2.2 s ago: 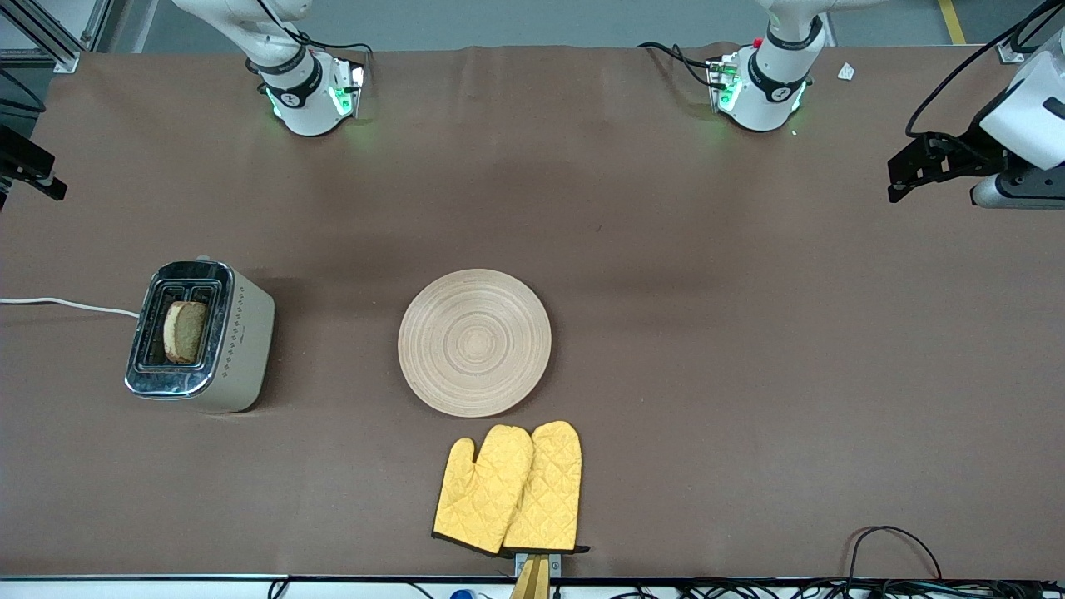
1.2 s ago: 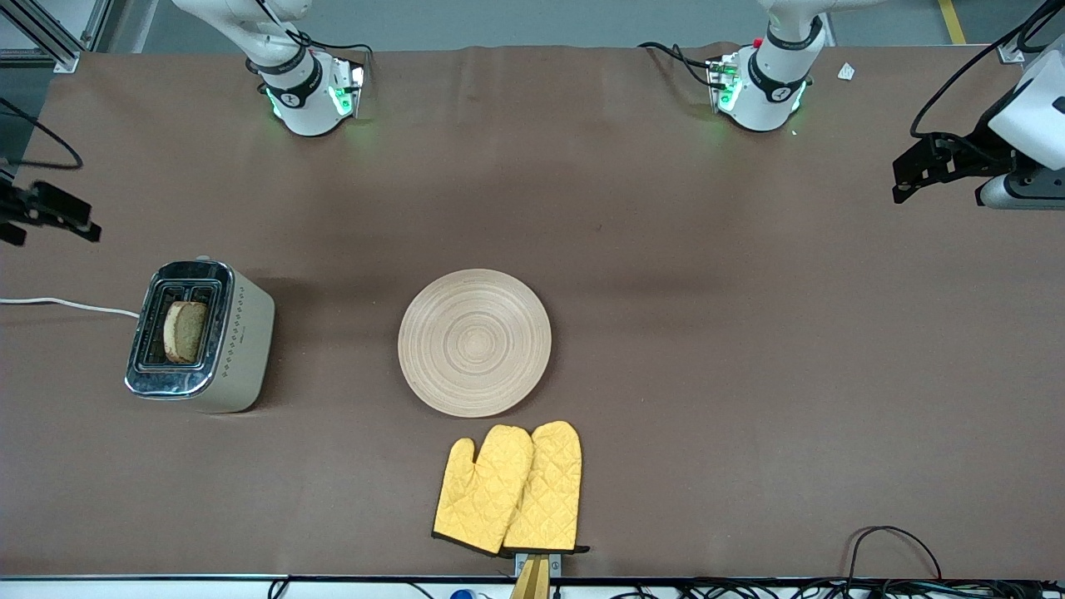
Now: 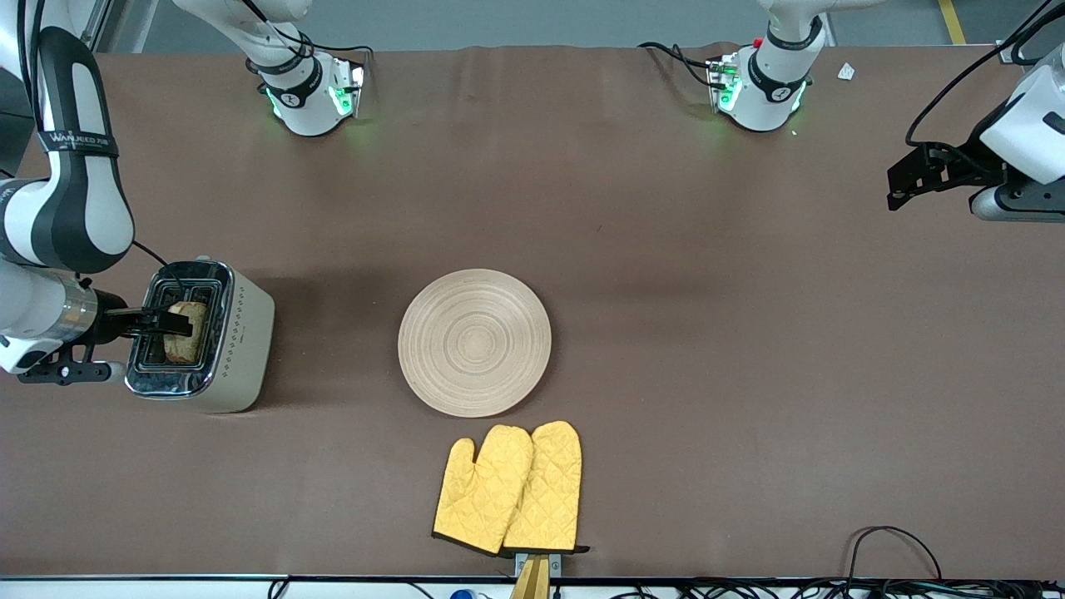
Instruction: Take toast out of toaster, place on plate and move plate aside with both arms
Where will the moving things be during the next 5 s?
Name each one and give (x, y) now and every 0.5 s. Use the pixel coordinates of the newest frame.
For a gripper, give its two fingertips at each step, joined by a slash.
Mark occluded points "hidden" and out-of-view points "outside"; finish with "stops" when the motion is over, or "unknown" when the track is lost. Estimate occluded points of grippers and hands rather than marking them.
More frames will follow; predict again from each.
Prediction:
slice of toast: (185, 331) (186, 331) (220, 333) (254, 335) (310, 337) (419, 342) (469, 346) (434, 347) (424, 344) stops
robot's left gripper: (892, 205)/(967, 208) (893, 204)/(968, 208) (893, 204)/(968, 208) (896, 204)/(970, 209) (886, 214)/(958, 220) (886, 214)/(958, 220) (884, 214)/(956, 220) (884, 213)/(955, 220) (864, 249)/(925, 257) (780, 320)/(827, 329) (679, 357)/(712, 370)
robot's right gripper: (135, 332)/(186, 331) (167, 325)/(184, 324) (162, 321)/(167, 321) (168, 308)/(173, 308) (302, 324)/(305, 323) (474, 318)/(477, 318) (449, 340)/(452, 340) (398, 338)/(402, 338) (380, 340)/(406, 336) (368, 338)/(405, 332) (303, 297)/(348, 294)

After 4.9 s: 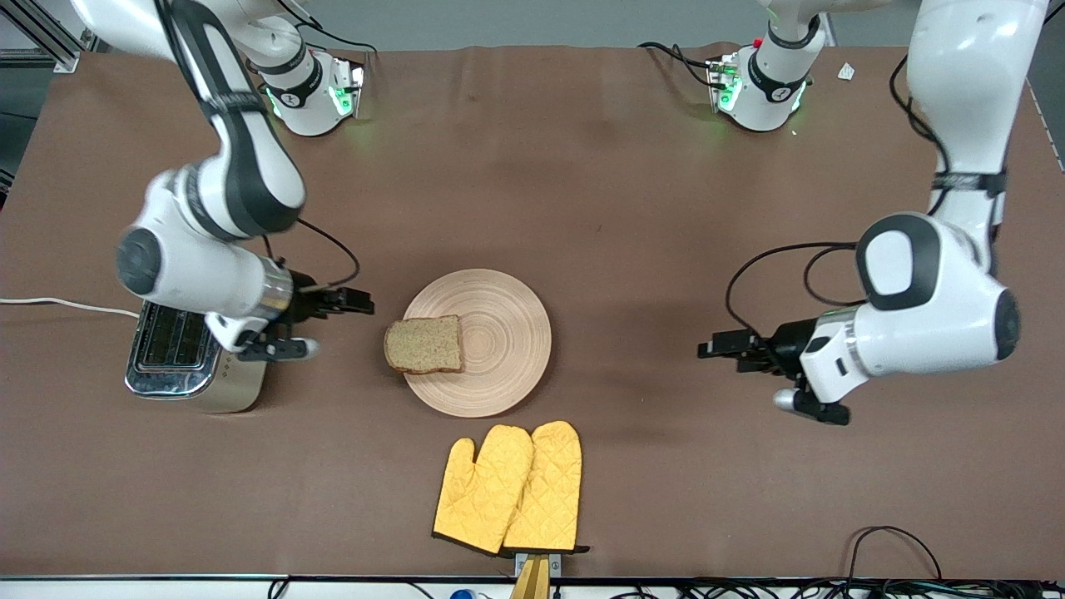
slice of toast: (424, 344) (424, 344) (424, 344) (424, 344) (424, 344) (424, 344) (425, 343) (428, 340) (456, 386) (564, 418) (671, 416)
round wooden plate: (474, 343) (474, 343) (474, 343) (474, 343) (474, 343) (474, 343) (475, 343) (476, 345) (508, 389) (617, 419) (720, 413)
robot's left gripper: (701, 351)/(737, 365) (625, 362)/(649, 374) (572, 355)/(586, 365) (552, 344)/(565, 352) (542, 341)/(552, 347) (531, 339)/(540, 344) (529, 341)/(535, 344) (533, 346)/(535, 348) (571, 383)/(572, 384) (688, 408)/(688, 409) (786, 397)/(786, 398)
robot's right gripper: (329, 314)/(372, 309) (201, 279)/(246, 282) (65, 239)/(120, 243) (18, 232)/(88, 231) outside/(75, 192) (18, 191)/(92, 186) (31, 191)/(105, 184) (39, 190)/(113, 182) stops

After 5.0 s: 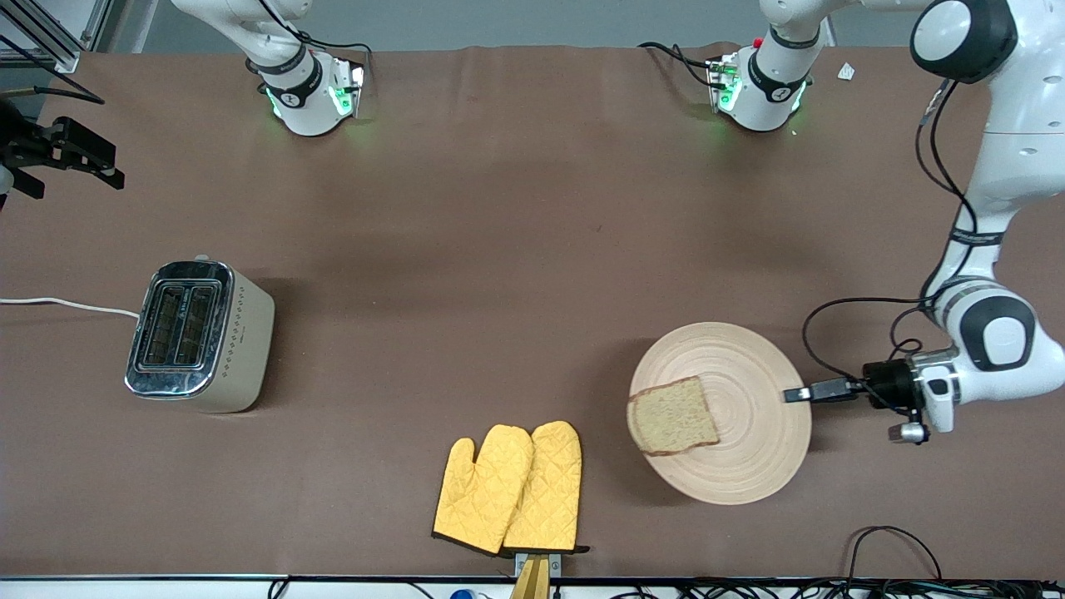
slice of toast: (672, 416) (717, 400) (725, 392) (722, 386) stops
round wooden plate: (721, 413) (761, 396) (768, 389) (764, 384) stops
robot's left gripper: (787, 397)/(787, 398) (831, 381)/(831, 381) (822, 371)/(822, 371) (833, 372)/(835, 377) (873, 386)/(888, 396) (878, 378)/(918, 385) (824, 334)/(882, 342) (901, 258)/(972, 260) (902, 201)/(972, 201) stops
robot's right gripper: (45, 191)/(119, 183) (47, 191)/(121, 182) (46, 191)/(120, 182) (45, 191)/(119, 183) (45, 192)/(119, 183) (25, 190)/(101, 184) (17, 191)/(92, 187) stops

